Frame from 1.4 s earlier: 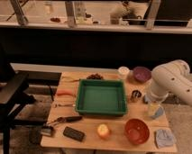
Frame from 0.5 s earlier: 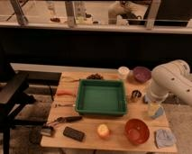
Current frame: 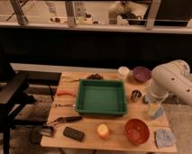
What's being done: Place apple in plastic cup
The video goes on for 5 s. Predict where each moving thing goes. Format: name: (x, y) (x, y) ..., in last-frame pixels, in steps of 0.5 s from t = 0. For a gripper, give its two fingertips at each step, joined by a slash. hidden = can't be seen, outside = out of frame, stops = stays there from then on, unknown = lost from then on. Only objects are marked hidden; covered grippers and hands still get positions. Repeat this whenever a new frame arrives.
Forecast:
robot's right gripper: (150, 113)/(145, 91) (150, 113)/(145, 91) (150, 113)/(145, 91) (150, 117)/(143, 95) (148, 122)/(139, 99) (146, 127)/(135, 104) (144, 131)/(131, 109) (140, 134)/(126, 111) (137, 135)/(123, 113) (134, 137)/(120, 115) (134, 139)/(119, 117)

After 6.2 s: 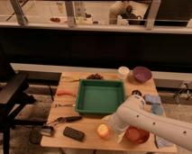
robot's right gripper: (118, 141)/(102, 121) (115, 139)/(100, 120) (111, 141)/(97, 121) (108, 141)/(94, 122) (109, 142)/(96, 122) (109, 142)/(97, 123) (109, 143)/(97, 124) (106, 143)/(93, 124) (107, 141)/(95, 122) (106, 137)/(97, 123) (102, 131)/(100, 129)

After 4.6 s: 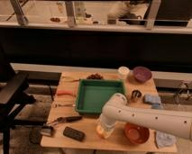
red-yellow apple: (103, 131) (102, 131) (111, 128) (120, 125) (129, 121) (137, 118) (146, 115) (155, 112) stops
robot's right gripper: (105, 136)/(98, 124) (101, 131)/(100, 129) (102, 131)/(101, 130) (104, 130)/(104, 129) (109, 126)/(108, 125) (126, 119)/(125, 118) (151, 113)/(150, 110) (158, 111)/(157, 109) (159, 120)/(153, 105) (156, 121)/(150, 106) (157, 113)/(155, 109)

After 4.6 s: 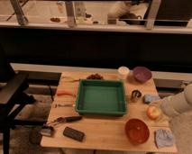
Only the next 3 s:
red-yellow apple: (154, 112) (156, 113) (154, 115) (154, 111) (155, 109) (157, 106) (159, 104)
robot's right gripper: (156, 118)/(151, 106) (156, 114)/(154, 109) (156, 121)/(151, 108) (154, 112)/(154, 110) (153, 105)/(153, 103) (157, 103)/(156, 102) (159, 103)/(158, 102)

